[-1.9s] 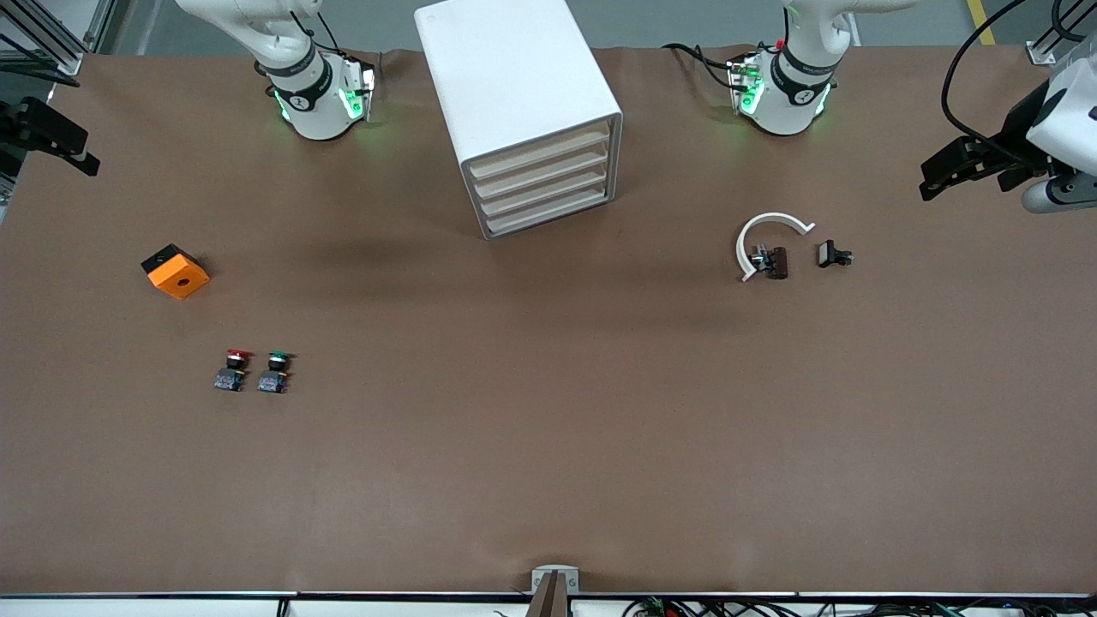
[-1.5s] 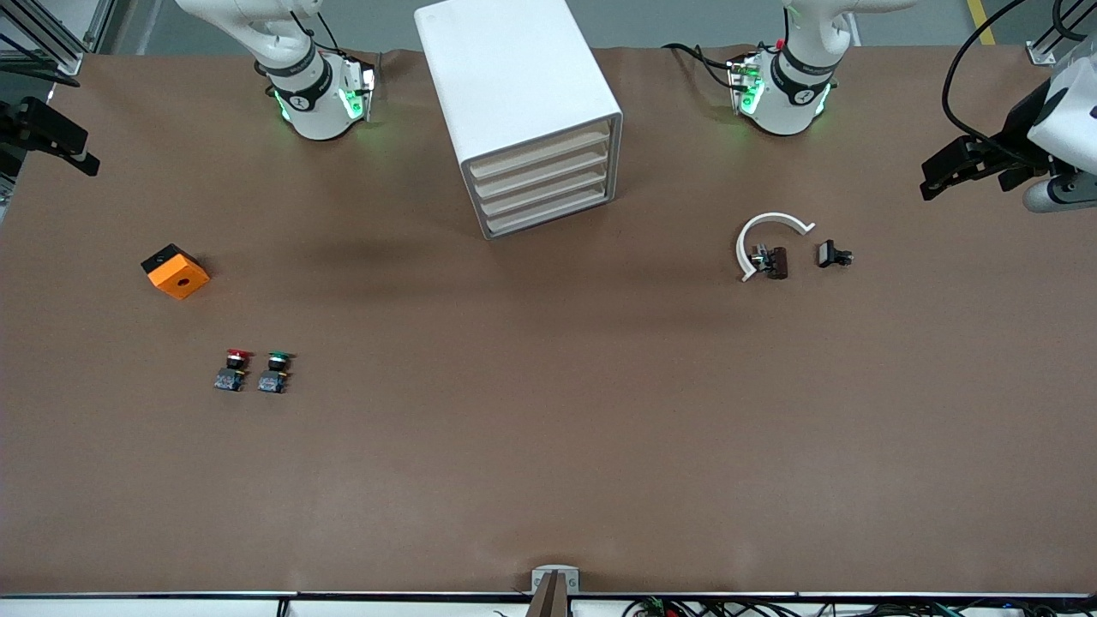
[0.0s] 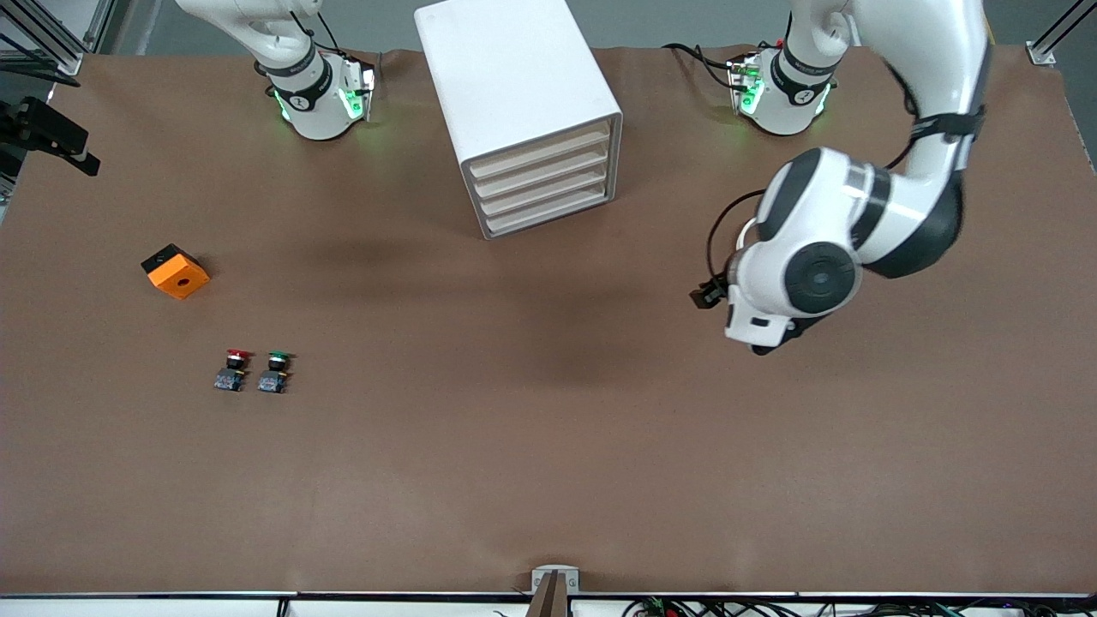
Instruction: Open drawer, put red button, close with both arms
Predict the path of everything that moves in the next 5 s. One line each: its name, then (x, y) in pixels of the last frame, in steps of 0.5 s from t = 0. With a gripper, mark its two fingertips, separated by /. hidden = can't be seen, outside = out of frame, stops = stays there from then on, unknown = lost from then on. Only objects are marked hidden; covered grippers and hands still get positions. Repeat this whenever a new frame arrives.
white drawer: (535, 153) (535, 153) (535, 153) (535, 153) (535, 153) (535, 153) (535, 153) (535, 153) (535, 153) (537, 159) (545, 177)
robot's left gripper: (706, 287)/(752, 257) (666, 288)/(691, 242) (628, 270)/(637, 224) (593, 252)/(600, 208) (573, 242)/(580, 200) (557, 225)/(557, 187) (553, 200)/(551, 166) (545, 186)/(542, 167) (542, 176)/(541, 171) (544, 184)/(544, 179) (556, 217)/(555, 212)
robot's right gripper: (21, 169)/(94, 169) (21, 169)/(94, 169) (22, 168)/(94, 169) (22, 168)/(94, 169) (19, 168)/(92, 168) (14, 168)/(87, 170) (72, 235)/(135, 238) (82, 277)/(142, 281) (131, 322)/(182, 329) (172, 353)/(215, 365) (195, 368)/(236, 381)

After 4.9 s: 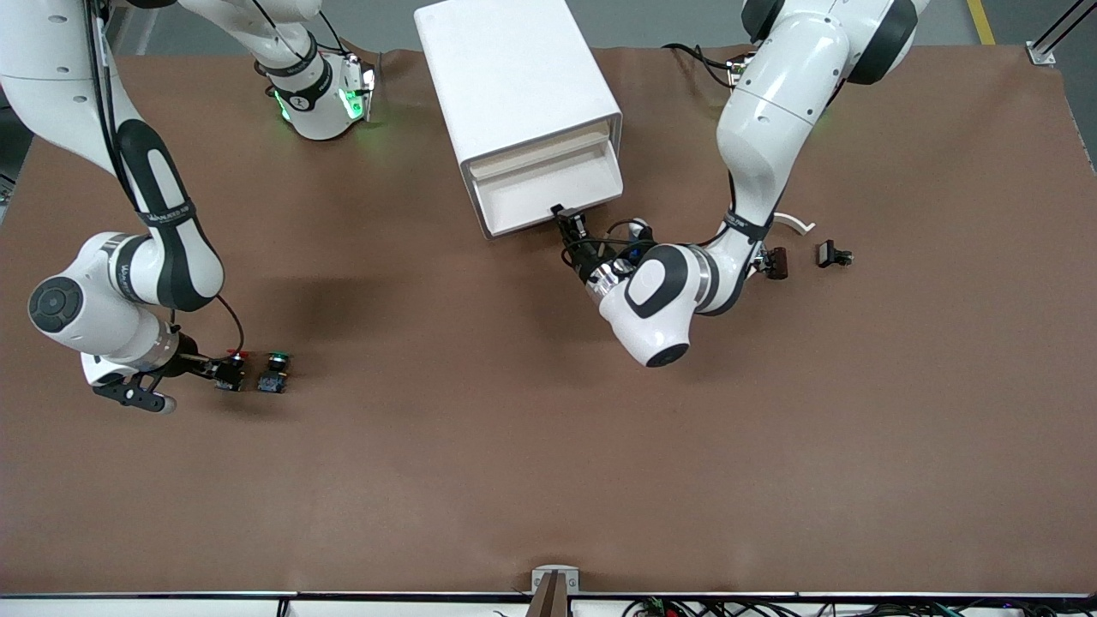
white drawer: (543, 173) (551, 194) stops
red push button: (231, 370) (231, 370) (231, 370) (272, 339) (313, 307) (405, 258) (499, 208) (542, 197) (548, 208) stops
robot's left gripper: (554, 212)/(553, 207) (565, 236)/(564, 231) (565, 246)/(564, 239) (574, 275)/(569, 240) (614, 319)/(615, 272) (690, 347)/(700, 292) (750, 349)/(779, 299) (791, 338)/(842, 304) (818, 329)/(877, 306) stops
robot's right gripper: (193, 367)/(234, 380) (206, 371)/(245, 383) (224, 374)/(244, 380) (219, 365)/(237, 372) (303, 309)/(320, 322) (427, 242)/(443, 258) (513, 195)/(529, 211) (528, 196)/(543, 211) (533, 201)/(553, 222) (528, 201)/(563, 234) (449, 238)/(494, 271)

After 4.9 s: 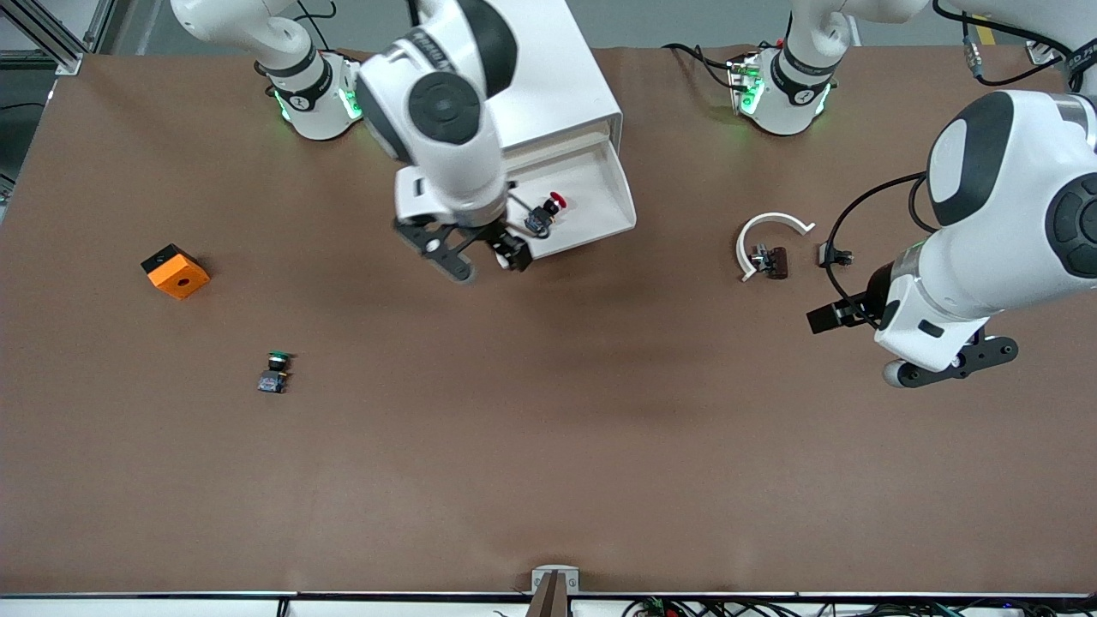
white drawer: (554, 201) (554, 201) (554, 201) (554, 201) (554, 201) (552, 197) (545, 177) (538, 160) stops
red push button: (543, 212) (543, 212) (543, 212) (543, 212) (543, 212) (542, 209) (534, 190) (526, 173) hidden hidden hidden
robot's left gripper: (818, 324)/(880, 306) (757, 334)/(817, 325) (687, 330)/(742, 327) (623, 309)/(672, 301) (581, 285)/(627, 275) (557, 260)/(602, 251) (543, 235)/(588, 226) (531, 207)/(575, 200) (527, 196)/(570, 188) (525, 192)/(568, 184) (538, 232)/(582, 219)
robot's right gripper: (470, 229)/(513, 262) (314, 278)/(370, 298) (119, 308)/(181, 310) (46, 282)/(114, 286) (33, 267)/(104, 271) (11, 214)/(85, 218) (12, 180)/(87, 183) (14, 172)/(88, 175) stops

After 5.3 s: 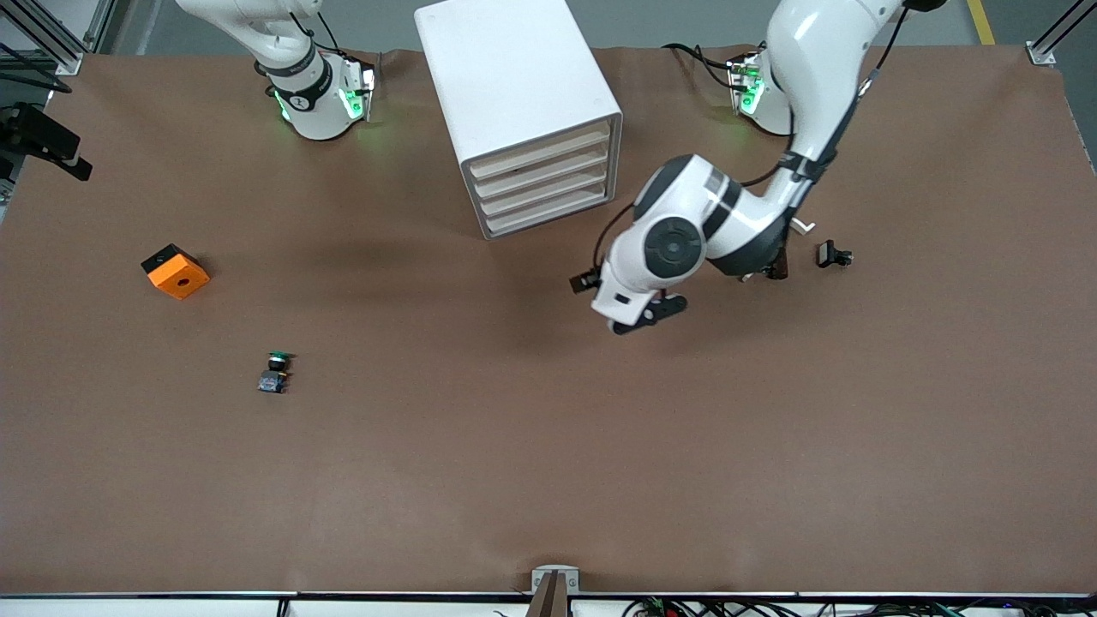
robot's left gripper: (583, 281)/(628, 264) (666, 323)/(714, 302) (802, 345)/(858, 329) (880, 345)/(941, 328) (929, 293)/(999, 277) (946, 248)/(1021, 243) (917, 195)/(992, 193) (919, 187)/(993, 185) (930, 189)/(1005, 186) (949, 183)/(1026, 177) (949, 185)/(1025, 179)

